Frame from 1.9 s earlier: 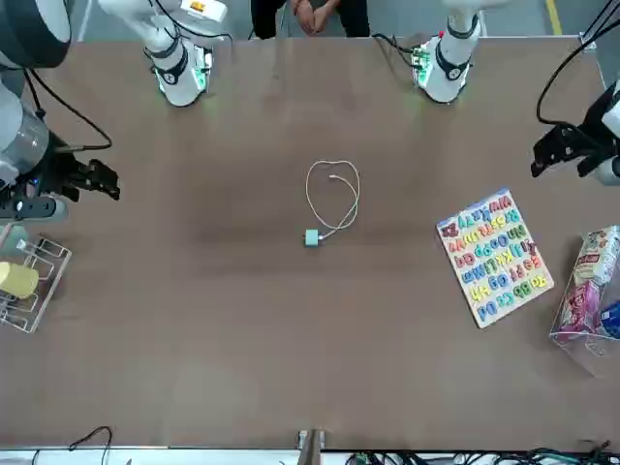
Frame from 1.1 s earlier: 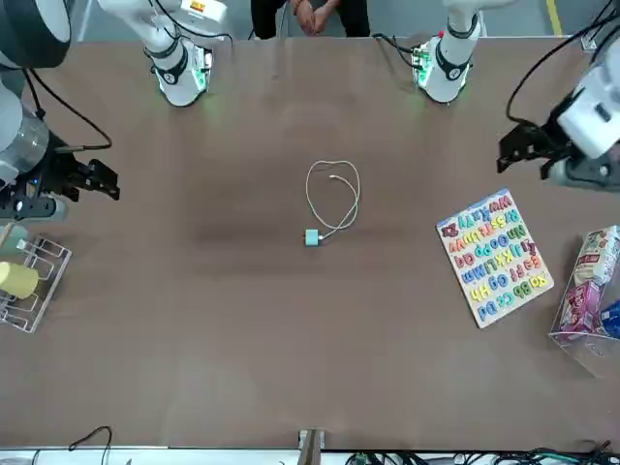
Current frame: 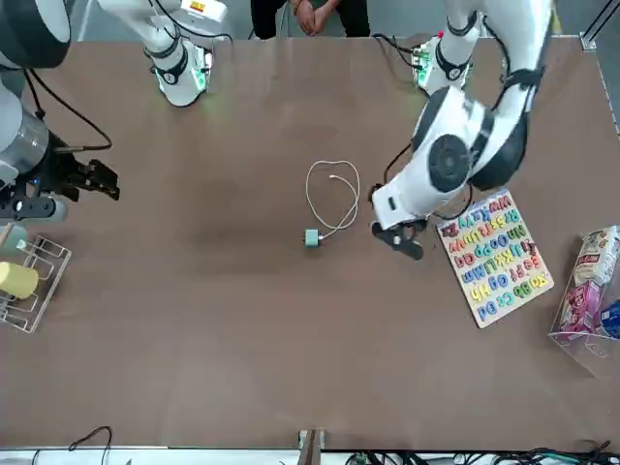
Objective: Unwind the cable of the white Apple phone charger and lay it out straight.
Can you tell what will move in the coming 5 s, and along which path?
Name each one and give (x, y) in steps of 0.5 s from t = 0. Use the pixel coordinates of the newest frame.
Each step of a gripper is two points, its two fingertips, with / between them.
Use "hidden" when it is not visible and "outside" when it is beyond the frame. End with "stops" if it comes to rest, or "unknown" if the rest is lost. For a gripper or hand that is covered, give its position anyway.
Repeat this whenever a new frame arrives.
left gripper: (118, 198)/(117, 178) (118, 199)/(117, 179) (120, 201)/(118, 182) (133, 209)/(133, 194) (157, 216)/(158, 202) (172, 224)/(174, 212) (180, 234)/(184, 223) (181, 239)/(186, 229) stops
right gripper: (374, 203)/(373, 189) (362, 225)/(358, 211) (349, 227)/(343, 215) (343, 225)/(337, 213) (351, 225)/(344, 214) (350, 223)/(343, 213) stops

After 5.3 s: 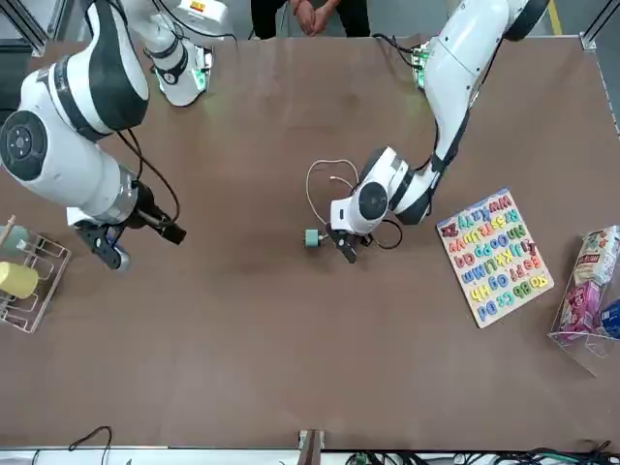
white phone charger with cable: (330, 204) (331, 205) (332, 205) (333, 205) (335, 206) (336, 206) (332, 202) (333, 193) (325, 173) (318, 157) (318, 152)
left gripper: (179, 244)/(186, 232) (180, 245)/(186, 233) (180, 246)/(187, 234) (180, 246)/(187, 234) (180, 246)/(187, 234) (181, 246)/(187, 235) (184, 246)/(190, 235) (190, 247)/(196, 236) (220, 255)/(226, 245) (250, 262)/(255, 252) (280, 262)/(283, 250)
right gripper: (348, 218)/(345, 215) (350, 217)/(347, 214) (353, 216)/(350, 213) (359, 218)/(356, 215) (381, 230)/(378, 226) (391, 220)/(388, 216) (383, 190)/(380, 186) (355, 139)/(351, 136) (330, 84)/(326, 82) (310, 39)/(307, 37) (311, 29)/(309, 28)

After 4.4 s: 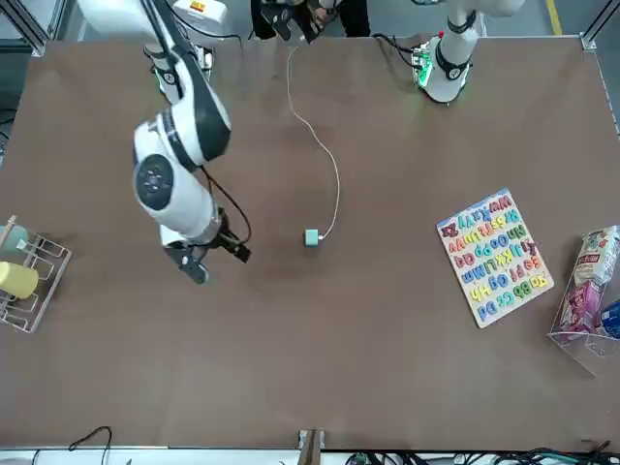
left gripper: (244, 262)/(250, 252) (274, 262)/(277, 251) (295, 262)/(297, 249) (306, 258)/(309, 243) (315, 254)/(316, 237) (319, 254)/(317, 235) (317, 254)/(315, 235) (316, 253)/(314, 234) (314, 251)/(313, 236) (313, 249)/(312, 237) (311, 250)/(314, 241)
right gripper: (310, 41)/(307, 39) (311, 31)/(308, 30) (312, 25)/(309, 24) (312, 25)/(310, 24) (314, 23)/(311, 23) (315, 22)/(312, 21) stops

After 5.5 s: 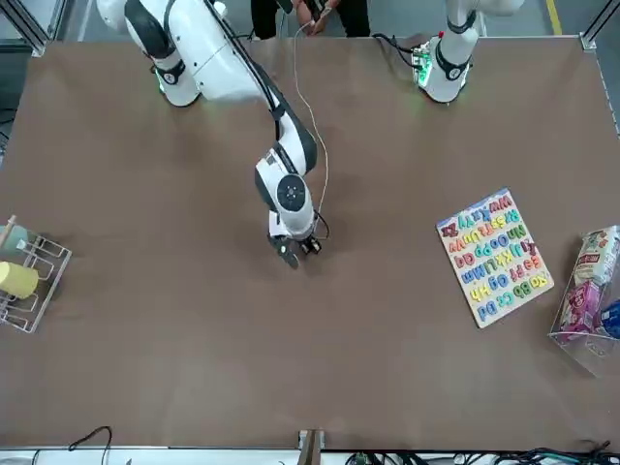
white phone charger with cable: (313, 146) (306, 152) (302, 161) (298, 172) (294, 182) (294, 192) (294, 197) (294, 199) stops
left gripper: (310, 252)/(317, 244) (304, 262)/(314, 255) (298, 274)/(309, 268) (292, 286)/(305, 282) (287, 298)/(301, 295) (284, 307)/(298, 305) (281, 313)/(296, 312) (278, 316)/(295, 315) (277, 318)/(296, 316) (275, 319)/(297, 318) (265, 331)/(280, 327)
right gripper: (318, 20)/(315, 19) (319, 23)/(316, 22) (319, 26)/(316, 25) (320, 29)/(316, 28) (321, 34)/(317, 33) (323, 46)/(319, 46) (324, 50)/(320, 49) (326, 53)/(321, 52) (328, 60)/(323, 60) (331, 67)/(325, 68) (340, 94)/(332, 95)

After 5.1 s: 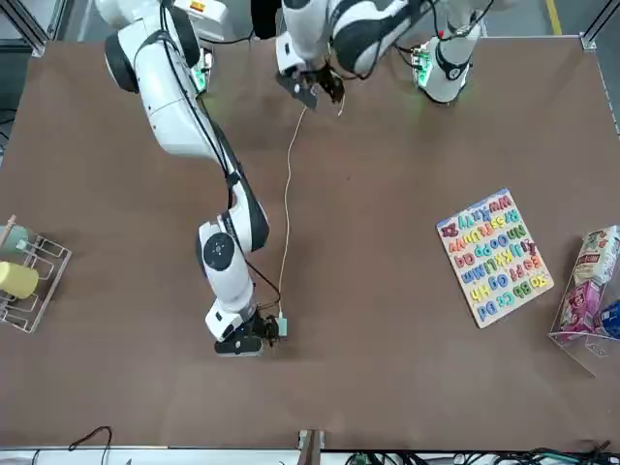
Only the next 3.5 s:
left gripper: (263, 333)/(277, 329) (250, 320)/(261, 315) (215, 318)/(222, 309) (181, 308)/(184, 297) (149, 271)/(150, 259) (117, 234)/(116, 221) (109, 217)/(109, 199) (113, 209)/(113, 191)
right gripper: (342, 100)/(333, 101) (387, 146)/(380, 132) (399, 169)/(396, 154) (417, 189)/(416, 174) (455, 196)/(454, 179) (493, 203)/(492, 185) (505, 210)/(504, 192) (518, 210)/(517, 191)

